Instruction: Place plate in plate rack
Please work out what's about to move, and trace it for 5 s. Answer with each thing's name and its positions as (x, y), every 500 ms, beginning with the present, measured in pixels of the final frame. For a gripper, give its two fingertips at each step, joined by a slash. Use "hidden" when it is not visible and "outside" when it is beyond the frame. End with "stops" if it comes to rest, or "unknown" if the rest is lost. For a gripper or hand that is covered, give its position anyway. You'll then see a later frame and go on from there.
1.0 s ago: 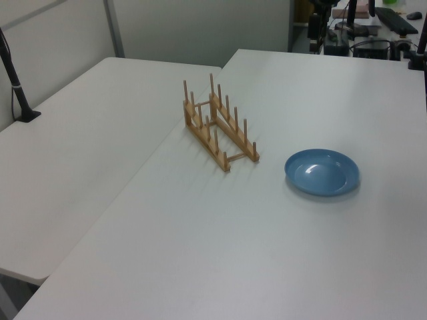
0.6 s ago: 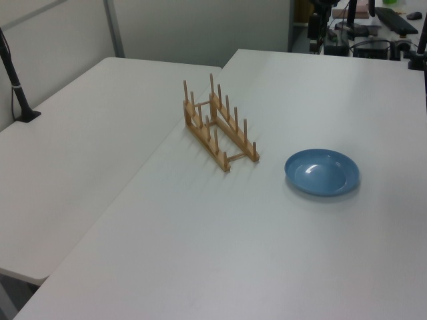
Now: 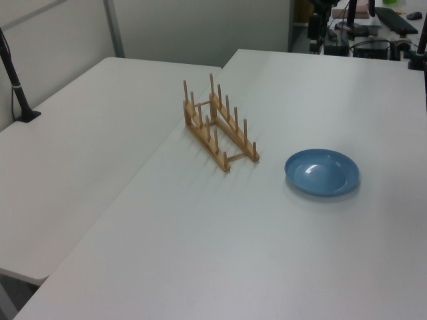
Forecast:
blue plate: (322, 173) (322, 173) (322, 173) (322, 173) (322, 173) (322, 173) (320, 169) (289, 126) (250, 78) (219, 58) (210, 77)
gripper: (322, 37)/(314, 51) (321, 38)/(314, 52) (320, 53)/(322, 67) (316, 95)/(322, 109) (316, 131)/(322, 140) (319, 151)/(322, 156) (314, 148)/(315, 148) (288, 103)/(288, 103) (262, 54)/(262, 55) (239, 37)/(239, 38) (232, 55)/(231, 56)

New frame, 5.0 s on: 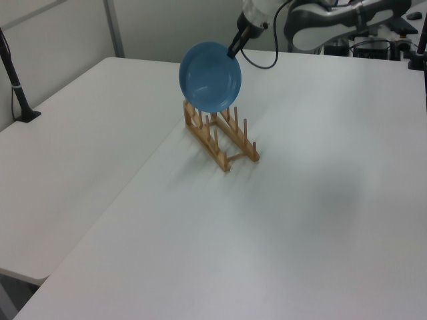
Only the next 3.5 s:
blue plate: (210, 77) (210, 81) (213, 81) (217, 85) (219, 96) (219, 102) stops
gripper: (232, 55)/(231, 56) (231, 59)/(231, 60) (233, 57)/(232, 58) (236, 60)/(236, 61) (234, 66)/(233, 68) (236, 61)/(229, 74) (248, 54)/(232, 70) (292, 52)/(281, 67)

